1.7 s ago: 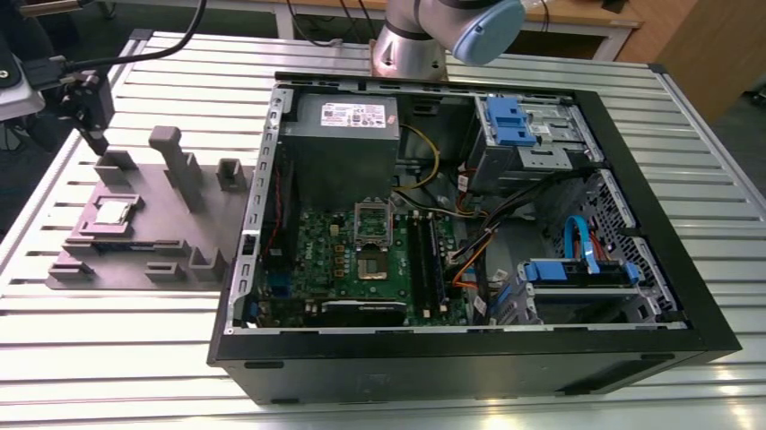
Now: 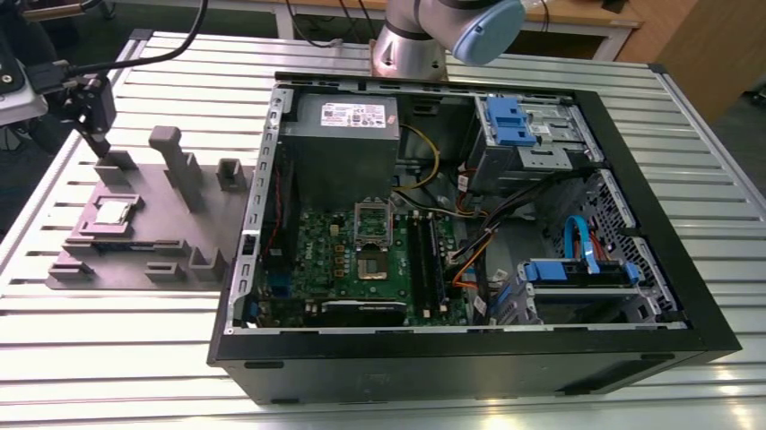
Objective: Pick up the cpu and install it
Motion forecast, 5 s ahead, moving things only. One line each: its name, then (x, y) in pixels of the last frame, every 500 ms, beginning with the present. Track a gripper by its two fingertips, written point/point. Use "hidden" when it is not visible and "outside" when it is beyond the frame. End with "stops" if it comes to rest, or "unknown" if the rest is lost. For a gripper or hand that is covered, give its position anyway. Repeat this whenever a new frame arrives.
gripper: (104, 157)/(59, 156) (104, 158)/(59, 157) (105, 159)/(60, 158) (107, 162)/(63, 161) (109, 164)/(64, 163) (110, 165)/(65, 164) (110, 166)/(66, 165) stops

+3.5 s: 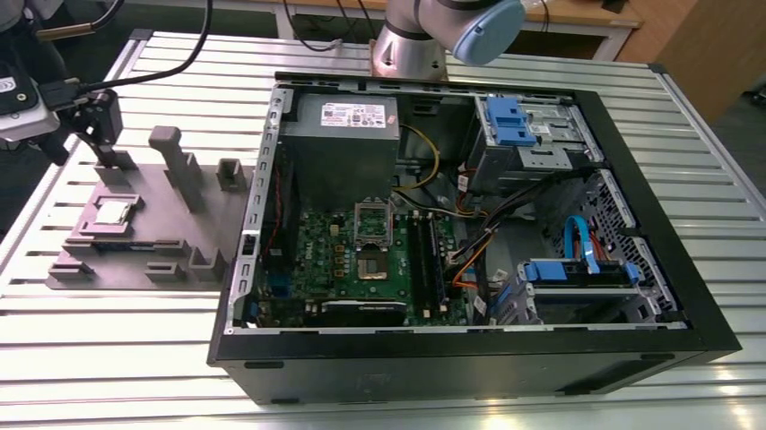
gripper: (111, 167)/(67, 166) (111, 168)/(67, 167) (112, 169)/(68, 168) (113, 171)/(70, 170) (115, 173)/(72, 172) (118, 178)/(74, 177) (123, 182)/(75, 181) (125, 187)/(78, 187) (124, 190)/(77, 190) stops

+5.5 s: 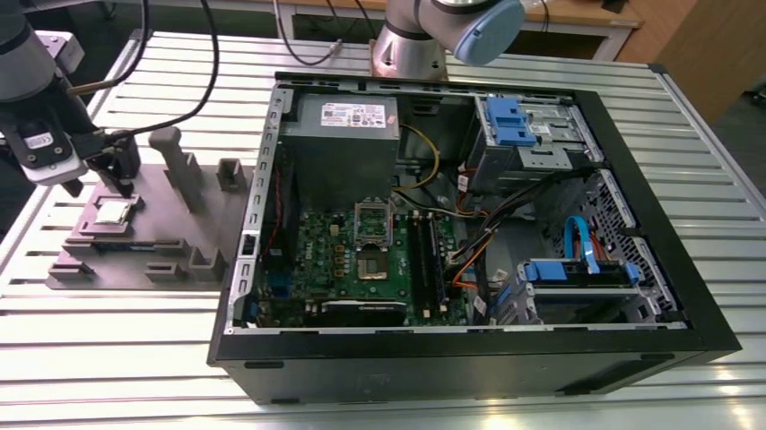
gripper: (129, 198)/(83, 198) (131, 204)/(85, 204) (133, 212)/(87, 212) (135, 216)/(90, 216) (138, 219)/(94, 219) (139, 221)/(95, 221) (137, 221)/(99, 222) (136, 220)/(98, 221) stops

